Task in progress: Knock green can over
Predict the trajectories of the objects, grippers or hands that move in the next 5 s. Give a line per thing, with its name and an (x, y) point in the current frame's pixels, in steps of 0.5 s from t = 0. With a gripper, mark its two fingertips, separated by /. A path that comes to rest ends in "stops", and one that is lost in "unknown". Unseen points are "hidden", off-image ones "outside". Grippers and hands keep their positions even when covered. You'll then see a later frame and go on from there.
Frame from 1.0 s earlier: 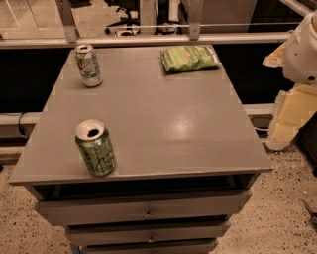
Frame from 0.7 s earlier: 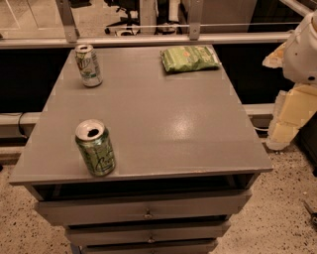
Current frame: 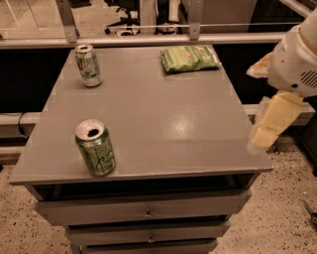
green can: (96, 148) (96, 148) (96, 148) (96, 148) (96, 148) (96, 147) (95, 143) (121, 120) (154, 108) (167, 108) (181, 108)
robot gripper: (254, 149)/(248, 72) (205, 160)/(208, 83) (156, 172)/(163, 90) (130, 177)/(143, 98) (105, 183)/(122, 107) (85, 177)/(105, 114) (76, 148)/(94, 119) (104, 124)/(119, 98) (139, 111)/(150, 88) (153, 115)/(160, 91) (167, 119)/(171, 94)

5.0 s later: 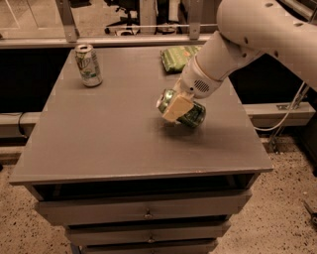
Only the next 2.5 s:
green can: (181, 108) (177, 112) (173, 114) (171, 115) stops
robot gripper: (167, 119)/(171, 94) (161, 125)/(165, 98) (160, 136)/(165, 93) (163, 143)/(167, 87) (185, 137)/(188, 84) (204, 132)/(208, 79)

